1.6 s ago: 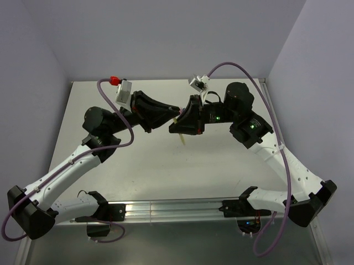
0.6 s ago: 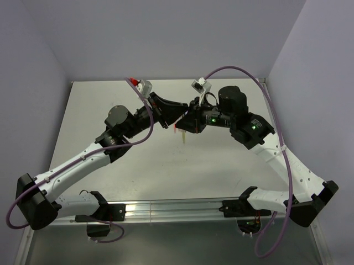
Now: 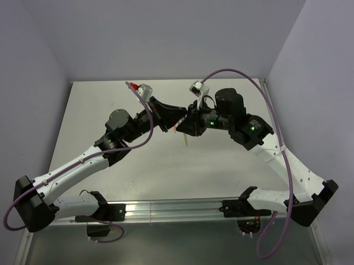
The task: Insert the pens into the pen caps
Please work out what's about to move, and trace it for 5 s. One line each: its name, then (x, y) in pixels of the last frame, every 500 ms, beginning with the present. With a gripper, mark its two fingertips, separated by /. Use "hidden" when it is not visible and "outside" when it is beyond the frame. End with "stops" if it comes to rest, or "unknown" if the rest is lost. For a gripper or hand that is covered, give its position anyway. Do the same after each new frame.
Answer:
yellow highlighter pen: (184, 127) (184, 130) (186, 132) (184, 121) (184, 116) (179, 126) (175, 129) (174, 128) (174, 126) stops
robot's left gripper: (186, 111)/(187, 112) (184, 116)/(184, 117) (185, 118)/(186, 119) (182, 111)/(184, 112) (164, 100)/(171, 103) (162, 94)/(168, 105) (172, 103)/(175, 114) (175, 108)/(176, 114) (176, 111)/(176, 112) stops
robot's right gripper: (178, 126)/(179, 125) (178, 129)/(178, 128) (179, 131)/(180, 130) (176, 127)/(177, 126) (177, 113)/(177, 112) (169, 129)/(169, 128) (167, 133)/(167, 131) (165, 131)/(165, 129) (165, 129)/(165, 128) (165, 130)/(165, 129) (166, 127)/(167, 126)

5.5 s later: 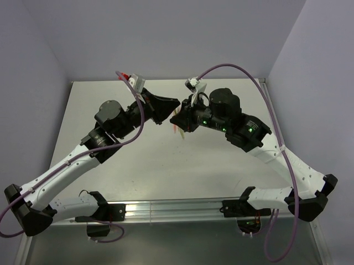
yellow highlighter pen: (178, 119) (176, 119) (185, 120) (186, 116) (186, 112) (185, 111) (180, 116) (175, 120) (176, 121) (177, 122) (179, 126)
robot's right gripper: (171, 118)/(172, 117) (170, 118)/(171, 117) (175, 118)/(175, 117) (177, 114)/(177, 113) (173, 109)/(174, 108) (165, 114)/(165, 113) (165, 117)/(166, 116) (169, 117)/(170, 116) (171, 118)/(172, 117) (173, 116)/(175, 115) (172, 121)/(173, 120)

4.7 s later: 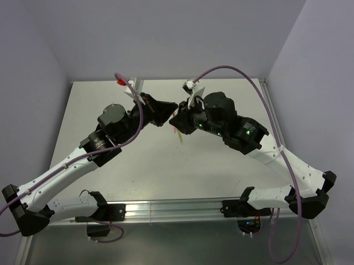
yellow highlighter pen: (177, 123) (180, 128) (183, 126) (184, 124) (182, 121) (179, 122) (179, 121) (180, 113) (176, 107) (172, 110) (164, 113)
robot's left gripper: (175, 104)/(177, 105) (180, 110)/(181, 111) (179, 113)/(180, 114) (178, 109)/(179, 110) (178, 105)/(178, 106) (178, 105)/(179, 106) (176, 103)/(177, 104) (178, 97)/(179, 97) (175, 91)/(176, 91) (172, 95)/(173, 96) (164, 98)/(165, 98)
robot's right gripper: (171, 119)/(173, 118) (174, 124)/(175, 124) (176, 125)/(177, 124) (175, 120)/(175, 119) (174, 117)/(175, 116) (173, 117)/(175, 116) (172, 117)/(175, 116) (176, 111)/(183, 107) (190, 108)/(198, 104) (194, 107)/(203, 104) (195, 107)/(203, 104)

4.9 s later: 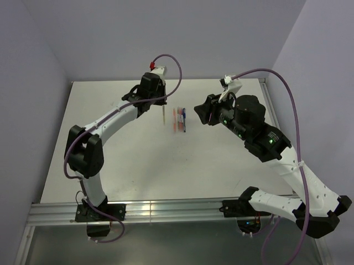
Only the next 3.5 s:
yellow highlighter pen: (164, 112) (167, 119) (167, 119) (170, 120) (173, 122) (175, 124) stops
robot's left gripper: (164, 98)/(166, 98) (167, 105)/(168, 105) (168, 106)/(169, 106) (168, 110)/(170, 110) (167, 109)/(171, 109) (155, 92)/(160, 91) (139, 100)/(149, 101) (133, 101)/(145, 103)

